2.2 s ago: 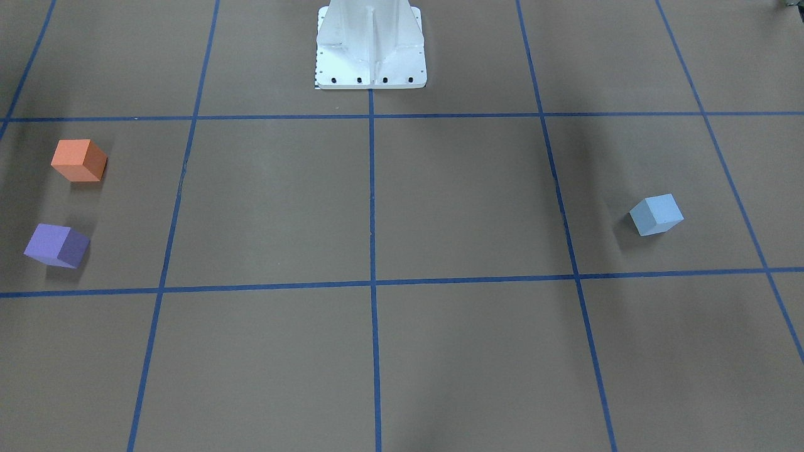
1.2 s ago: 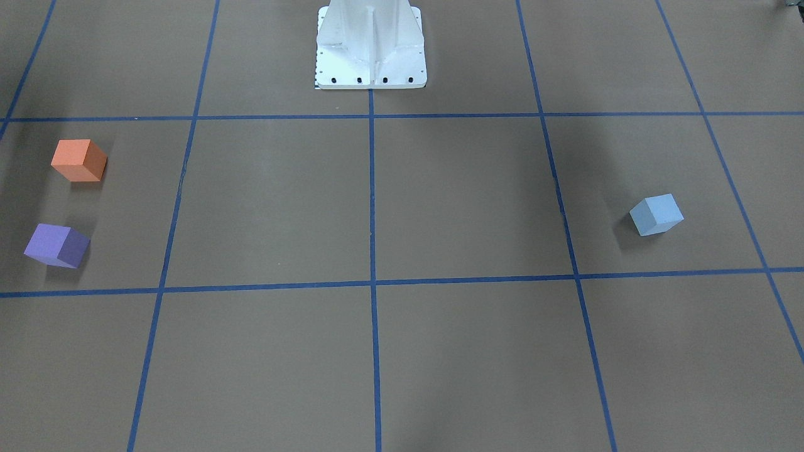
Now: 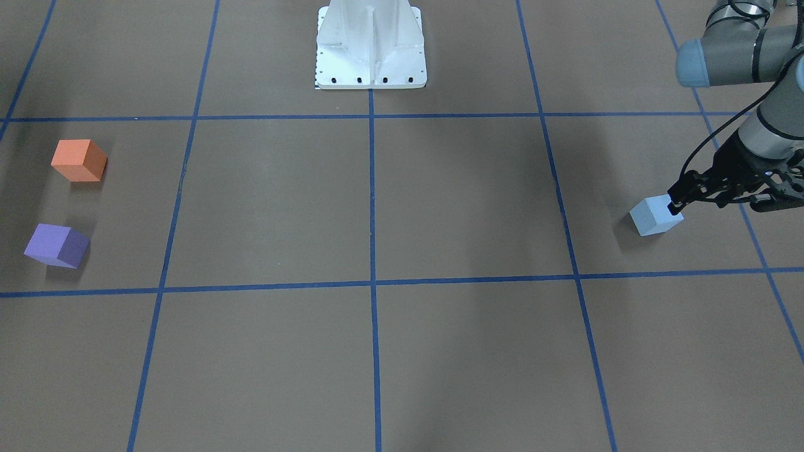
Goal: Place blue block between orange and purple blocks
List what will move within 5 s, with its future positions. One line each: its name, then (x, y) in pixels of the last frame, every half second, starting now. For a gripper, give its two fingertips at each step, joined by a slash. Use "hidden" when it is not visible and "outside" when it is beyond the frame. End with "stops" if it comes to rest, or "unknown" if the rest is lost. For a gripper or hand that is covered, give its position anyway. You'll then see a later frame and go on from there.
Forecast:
light blue block: (656, 215) (656, 215) (656, 215) (656, 215) (608, 203) (559, 191) (471, 196) (413, 211) (372, 221) stops
robot's left gripper: (718, 205)/(674, 211) (696, 216)/(654, 221) (683, 219)/(643, 224) (674, 215)/(638, 219) (665, 199)/(640, 201) (596, 188)/(568, 191) (445, 190)/(417, 192) (395, 219)/(369, 220) (393, 221)/(357, 222) (403, 226)/(358, 228) (483, 243)/(434, 246)
robot's right gripper: outside outside outside outside outside outside outside outside outside (99, 174)/(43, 181) (274, 165)/(220, 168)

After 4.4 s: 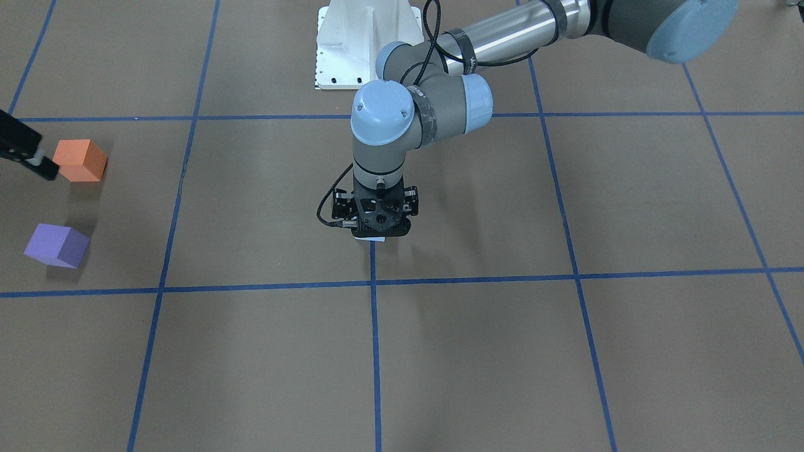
light blue block: (369, 220) (369, 220) (369, 220) (369, 220) (369, 220) (370, 220) (370, 221) (355, 221) (232, 210) (109, 199) (36, 193)
robot's left gripper: (399, 222)/(354, 223) (456, 245)/(407, 249) (601, 230)/(552, 228) (697, 231)/(644, 227) (707, 231)/(654, 227) (708, 231)/(655, 228) (708, 231)/(654, 228) (707, 231)/(653, 228) (705, 230)/(652, 227) stops
robot's right gripper: (53, 175)/outside (247, 164)/(192, 169) (359, 186)/(308, 183) (403, 222)/(356, 216) (398, 224)/(353, 217) (388, 223)/(344, 215) (389, 220)/(346, 214) (387, 223)/(359, 221) (307, 193)/(274, 190) (111, 187)/(72, 183) (42, 184)/(8, 182)

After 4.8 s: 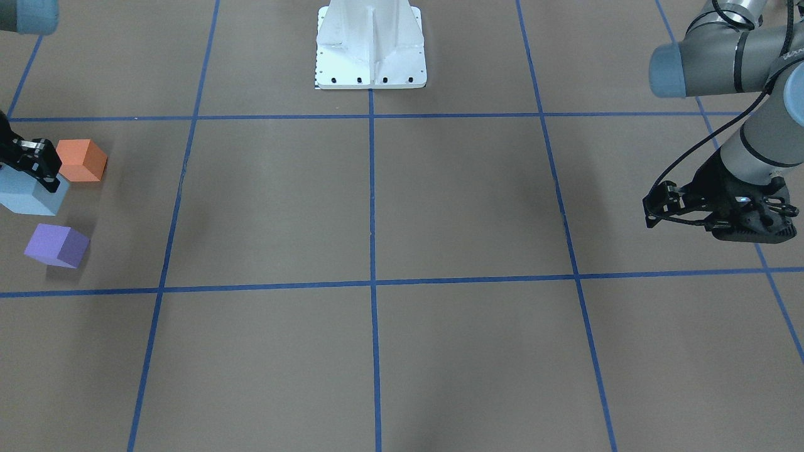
light blue block: (33, 192) (42, 193) (51, 195) (60, 198) (66, 204) (70, 207) stops
robot's left gripper: (703, 226)/(649, 223) (702, 226)/(648, 223) (702, 227)/(648, 223) (701, 227)/(647, 223) (702, 228)/(648, 224) (702, 228)/(648, 224) (702, 229)/(647, 225) (706, 226)/(651, 221) (796, 207)/(737, 196) outside outside
robot's right gripper: (55, 189)/(19, 187) (48, 188)/(16, 186) (72, 194)/(41, 194) (83, 198)/(53, 198) (89, 207)/(59, 207) (88, 207)/(57, 206) (94, 203)/(45, 203) (42, 184)/outside outside outside outside

